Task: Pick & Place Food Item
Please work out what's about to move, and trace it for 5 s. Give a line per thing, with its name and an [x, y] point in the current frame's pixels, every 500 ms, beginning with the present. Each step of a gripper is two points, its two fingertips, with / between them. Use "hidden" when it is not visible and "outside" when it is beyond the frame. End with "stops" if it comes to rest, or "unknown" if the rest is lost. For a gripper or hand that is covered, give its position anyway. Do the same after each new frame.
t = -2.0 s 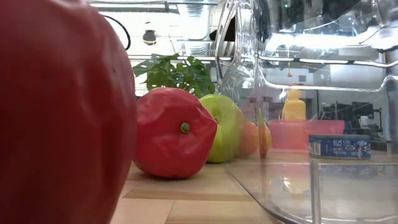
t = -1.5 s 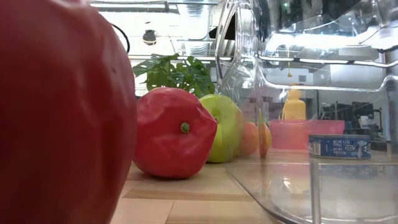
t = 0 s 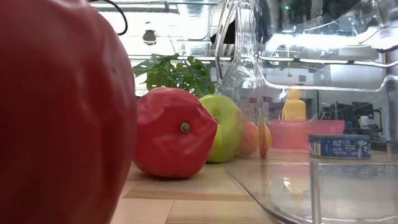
robot's left gripper: [129, 77]/[129, 77] [136, 67]/[136, 67] [131, 50]/[131, 49] [128, 45]/[127, 45] [129, 43]/[128, 43] [129, 43]/[128, 43] [131, 76]/[129, 74] [141, 80]/[134, 74] [150, 94]/[147, 89] [151, 110]/[148, 107] [154, 110]/[152, 106]
robot's right gripper: [212, 40]/[212, 40] [232, 40]/[232, 40] [242, 52]/[242, 52] [248, 63]/[248, 63] [282, 96]/[283, 96] [286, 98]/[286, 98] [285, 97]/[285, 97] [275, 91]/[276, 91] [268, 85]/[268, 85] [255, 73]/[256, 73] [256, 73]/[256, 73]

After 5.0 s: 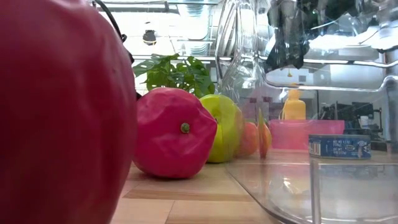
yellow toy food item: hidden hidden hidden hidden hidden hidden [140, 90] [126, 88] hidden hidden hidden
robot's left gripper: [154, 110]/[152, 106] [154, 112]/[153, 107] [153, 114]/[151, 109] [147, 124]/[144, 121] [147, 124]/[144, 122] [146, 124]/[145, 122] [150, 86]/[147, 78] [120, 83]/[122, 82] [112, 86]/[120, 87] [110, 99]/[120, 101] [109, 99]/[121, 101]

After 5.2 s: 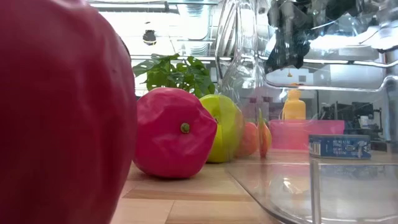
robot's left gripper: [111, 97]/[123, 98] [124, 84]/[132, 79] [122, 67]/[114, 50] [115, 56]/[103, 35] [115, 44]/[102, 23] [132, 19]/outside [117, 26]/outside [105, 18]/outside outside [97, 81]/[94, 41] [135, 102]/[140, 86]
robot's right gripper: [256, 73]/[256, 74] [256, 73]/[256, 73] [256, 73]/[256, 73] [256, 73]/[256, 73] [256, 73]/[256, 73] [253, 70]/[253, 70] [253, 70]/[253, 70] [254, 70]/[254, 70] [255, 74]/[255, 74] [261, 88]/[261, 88] [259, 86]/[259, 86]

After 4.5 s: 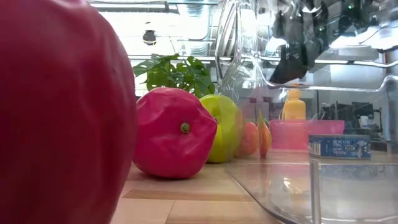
robot's left gripper: [97, 81]/[94, 41] [135, 102]/[140, 86] [138, 98]/[144, 89] [138, 52]/[141, 37] [124, 41]/[123, 23] outside outside outside [122, 62]/[122, 62] [19, 86]/[19, 86] [10, 102]/[10, 102]
robot's right gripper: [261, 88]/[261, 88] [259, 86]/[259, 86] [259, 86]/[259, 86] [259, 85]/[259, 85] [253, 77]/[253, 77] [243, 62]/[243, 62] [241, 57]/[241, 57] stops

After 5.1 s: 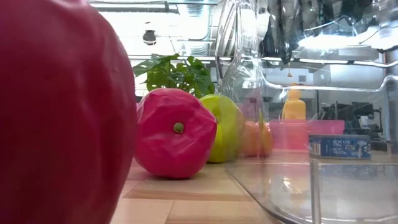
red-yellow peach: [255, 139] [255, 139] [255, 139] [255, 139] [255, 139] [255, 139] [259, 139] [279, 139] [287, 139] stops
robot's left gripper: [6, 104]/[6, 104] outside outside [30, 69]/[31, 69] [38, 106]/[46, 96] [45, 114]/[59, 100] [47, 127]/[61, 115] [55, 124]/[60, 120] stops

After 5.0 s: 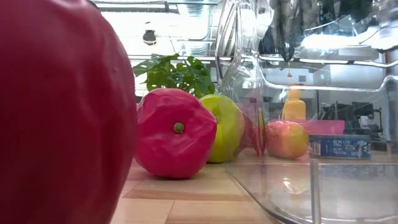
robot's left gripper: [54, 124]/[61, 119] [56, 123]/[63, 118] [60, 121]/[67, 115] [66, 120]/[72, 114] [69, 120]/[75, 115] [54, 123]/[64, 113] [65, 126]/[82, 111] [62, 143]/[77, 135] [65, 142]/[73, 138] [70, 140]/[72, 138] [61, 139]/[64, 137]

